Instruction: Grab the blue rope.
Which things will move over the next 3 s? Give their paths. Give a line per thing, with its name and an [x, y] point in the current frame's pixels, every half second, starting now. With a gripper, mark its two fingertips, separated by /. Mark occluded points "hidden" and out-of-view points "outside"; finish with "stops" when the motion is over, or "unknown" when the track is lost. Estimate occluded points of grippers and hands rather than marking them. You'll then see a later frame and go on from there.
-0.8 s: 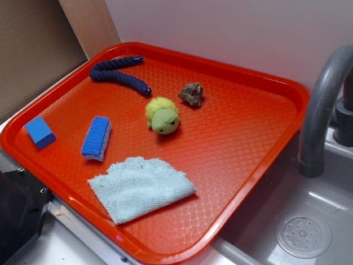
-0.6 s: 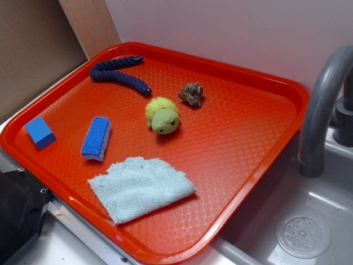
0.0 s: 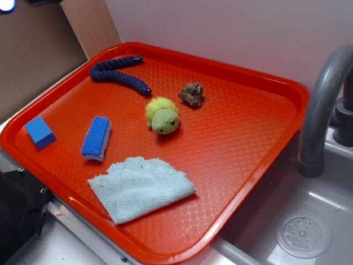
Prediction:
dark blue rope: [116, 73] [116, 73] [116, 73] [116, 73] [117, 72] [122, 68] [127, 62]
robot's right gripper: [21, 5]/outside [89, 29]/[133, 13] [115, 61]/[153, 45] [122, 71]/[156, 58] [121, 80]/[149, 69] [129, 80]/[143, 75] [125, 39]/[142, 37]

